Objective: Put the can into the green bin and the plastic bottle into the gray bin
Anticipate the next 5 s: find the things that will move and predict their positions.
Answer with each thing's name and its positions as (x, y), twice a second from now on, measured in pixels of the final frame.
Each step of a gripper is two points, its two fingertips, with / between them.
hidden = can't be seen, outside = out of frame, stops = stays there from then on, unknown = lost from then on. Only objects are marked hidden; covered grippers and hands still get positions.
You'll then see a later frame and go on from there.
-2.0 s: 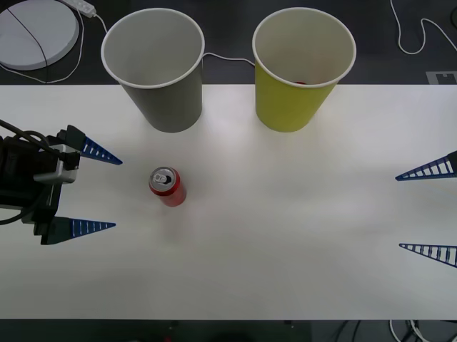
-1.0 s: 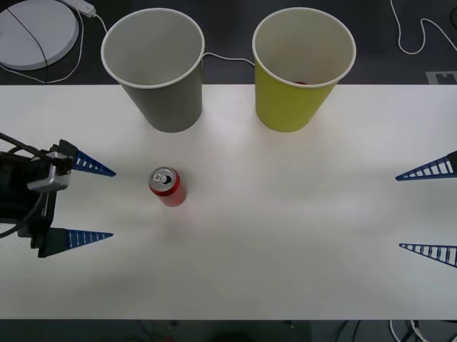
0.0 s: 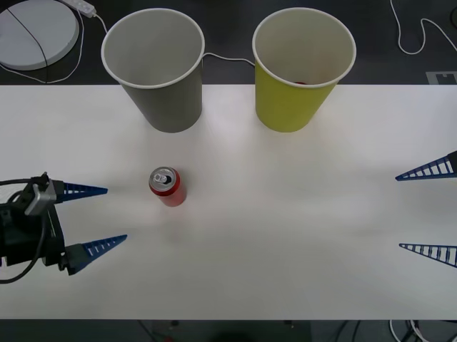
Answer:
red soda can: (168, 187) (168, 187) (168, 187) (168, 187) (168, 187) (168, 187) (168, 187) (170, 186) (172, 185) (162, 181) (140, 175)
robot's left gripper: (125, 236)/(108, 193) (134, 236)/(114, 195) (147, 233)/(124, 195) (161, 227)/(138, 192) (172, 218)/(148, 184) (184, 208)/(159, 175) (196, 201)/(170, 168) (196, 193)/(177, 170) (189, 185)/(183, 177) (179, 181)/(173, 173) (164, 184)/(159, 174)

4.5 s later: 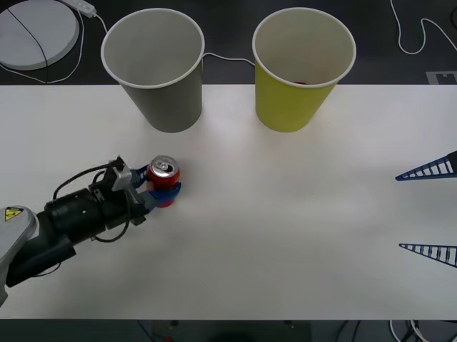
red soda can: (164, 181) (141, 175) (119, 169) (101, 159) (145, 95) (208, 42) (262, 20) (287, 16) (313, 13) (317, 32) (308, 65)
robot's left gripper: (179, 181)/(173, 173) (166, 183)/(161, 174) (132, 185)/(128, 174) (120, 168)/(115, 156) (163, 109)/(157, 98) (226, 46)/(219, 35) (288, 30)/(281, 18) (343, 11)/(333, 0) (347, 9)/outside (340, 14)/(325, 1) (353, 22)/outside

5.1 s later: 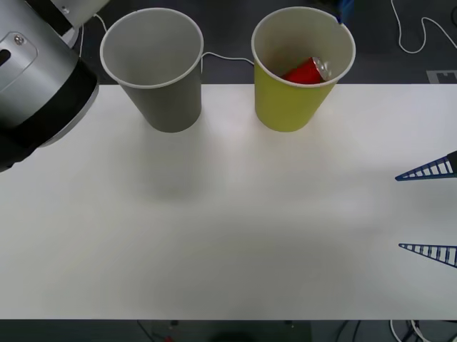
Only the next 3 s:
robot's left gripper: (347, 19)/outside (286, 19)/outside (202, 33)/outside (134, 47)/(114, 13) (97, 112)/(87, 66) (81, 168)/(83, 115) (73, 200)/(82, 145)

